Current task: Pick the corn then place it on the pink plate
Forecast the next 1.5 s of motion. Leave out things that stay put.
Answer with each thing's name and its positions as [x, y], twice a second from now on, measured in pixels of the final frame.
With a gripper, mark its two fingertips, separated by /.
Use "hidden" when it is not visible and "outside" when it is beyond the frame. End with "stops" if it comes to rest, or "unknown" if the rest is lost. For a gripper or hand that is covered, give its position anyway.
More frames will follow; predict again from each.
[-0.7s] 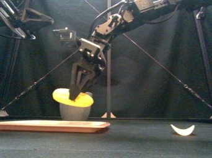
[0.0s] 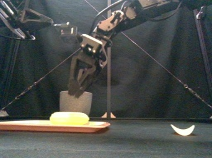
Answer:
right gripper: [71, 95]/[77, 97] [88, 55]/[89, 63] [123, 29]/[122, 40] [153, 13]/[149, 25]

